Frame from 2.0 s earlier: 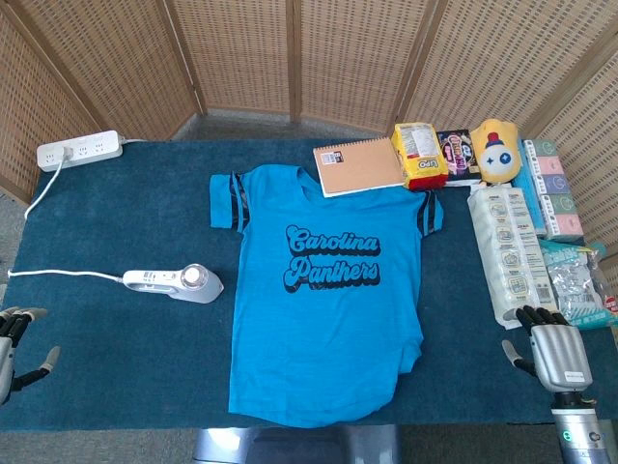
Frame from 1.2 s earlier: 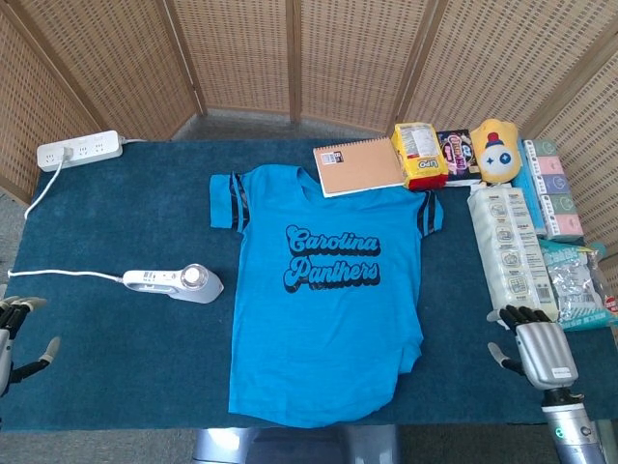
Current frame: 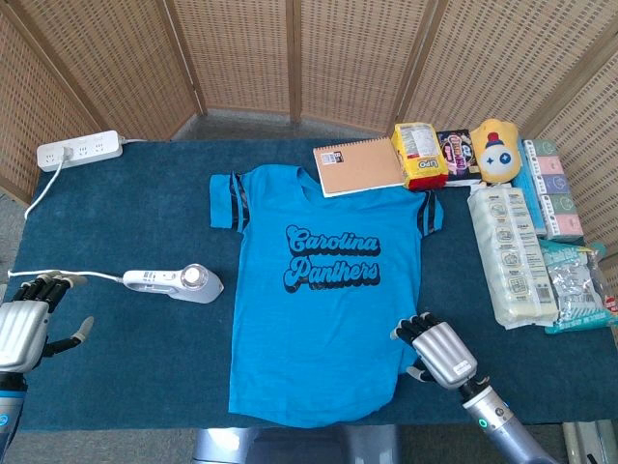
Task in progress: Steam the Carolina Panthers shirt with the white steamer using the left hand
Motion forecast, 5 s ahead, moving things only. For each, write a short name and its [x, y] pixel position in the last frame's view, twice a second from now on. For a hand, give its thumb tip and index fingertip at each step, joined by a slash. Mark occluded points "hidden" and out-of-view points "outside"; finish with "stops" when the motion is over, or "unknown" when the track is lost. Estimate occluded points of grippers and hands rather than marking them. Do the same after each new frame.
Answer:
left robot hand: [92, 319]/[85, 280] [90, 320]/[83, 281] [87, 319]/[79, 280] [75, 322]/[67, 283] [71, 318]/[63, 280] [91, 316]/[86, 278] [105, 314]/[101, 268] [115, 307]/[110, 252] [127, 296]/[121, 245] [142, 289]/[139, 240] [157, 286]/[157, 235]
right robot hand: [408, 369]/[392, 336] [420, 364]/[404, 334] [414, 368]/[395, 339] [397, 368]/[375, 343] [392, 366]/[372, 348] [397, 363]/[380, 348] [402, 362]/[385, 346] [402, 362]/[387, 347] [402, 362]/[386, 347] [403, 361]/[387, 345] [406, 360]/[390, 343]

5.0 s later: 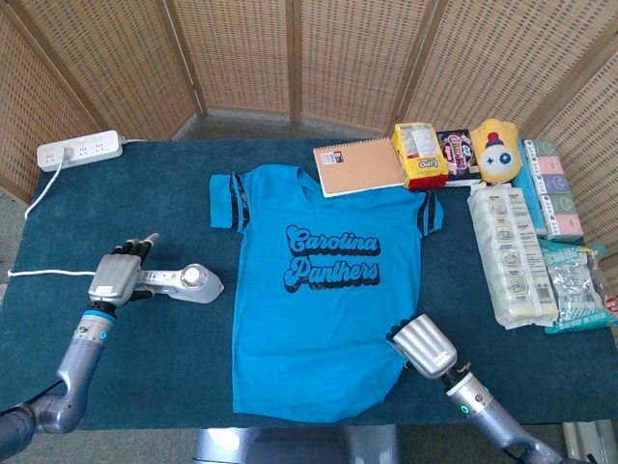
white handheld steamer: [177, 283] [179, 281] [179, 276] [182, 274] [201, 274] [231, 276] [261, 282] [284, 294] [276, 292] [250, 281] [273, 285]
left robot hand: [157, 286]/[157, 235] [161, 285]/[158, 257] [164, 281]/[158, 256] [167, 278]/[163, 252] [186, 275]/[183, 248] [217, 276]/[216, 250] [246, 282]/[249, 257] [269, 293]/[273, 269] [261, 291]/[265, 267] [236, 280]/[238, 254] [258, 283]/[263, 258]
right robot hand: [406, 360]/[390, 343] [408, 358]/[393, 342] [409, 357]/[394, 340] [409, 357]/[395, 339] [411, 356]/[397, 338] [414, 353]/[402, 336] [416, 352]/[404, 334] [418, 351]/[407, 334] [416, 351]/[406, 334] [411, 351]/[401, 334] [418, 351]/[408, 334]

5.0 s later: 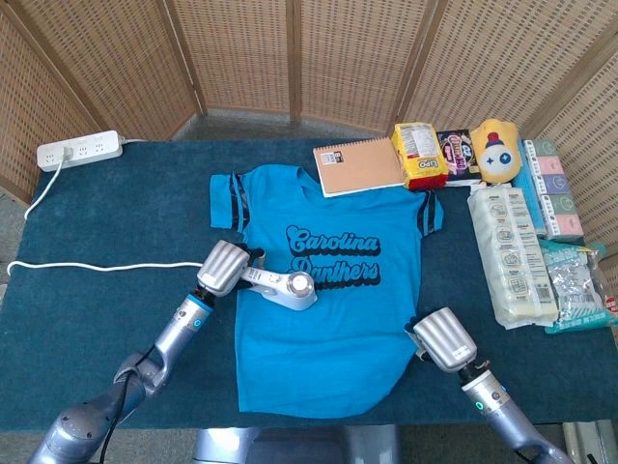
white handheld steamer: [273, 285] [283, 283] [275, 278] [278, 290] [279, 314] [278, 314] [273, 296] [268, 286] [293, 305] [295, 308] [267, 283]
left robot hand: [258, 283]/[263, 258] [268, 278]/[273, 254] [262, 277]/[265, 252] [264, 290]/[270, 264] [264, 312]/[272, 287] [262, 310]/[271, 283] [258, 292]/[264, 265] [253, 284]/[258, 258] [277, 304]/[285, 277] [276, 304]/[284, 277] [246, 280]/[250, 253]

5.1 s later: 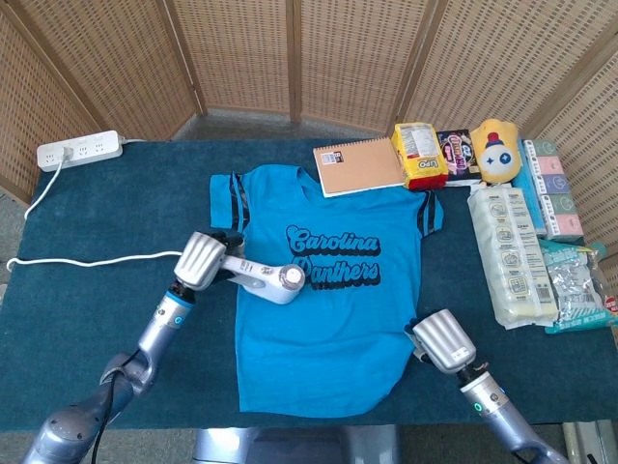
white handheld steamer: [260, 277] [239, 267] [206, 253] [187, 244] [181, 248] [180, 254] stops
left robot hand: [239, 275]/[242, 247] [219, 268]/[220, 239] [188, 256]/[184, 228] [171, 248]/[164, 221] [166, 253]/[159, 227] [162, 261]/[155, 235] [161, 265]/[156, 217] [159, 265]/[150, 208] [161, 267]/[154, 210] [166, 271]/[159, 216] [166, 277]/[160, 222]

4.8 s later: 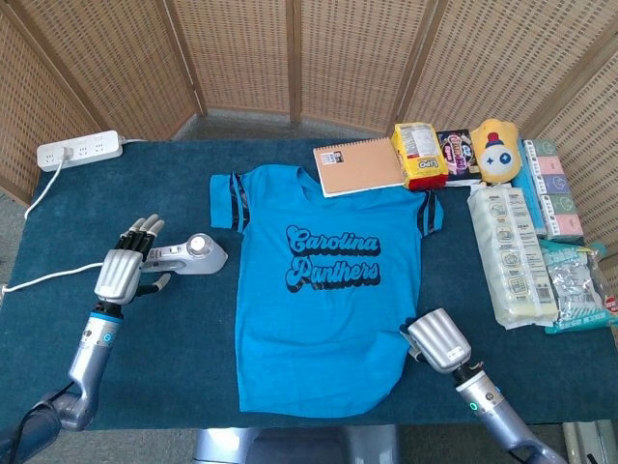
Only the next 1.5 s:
left robot hand: [168, 276]/[162, 221] [163, 278]/[156, 222] [149, 282]/[140, 224] [102, 311]/[83, 250]
right robot hand: [410, 348]/[403, 333] [415, 346]/[407, 326] [429, 350]/[410, 317] [456, 325]/[447, 296]

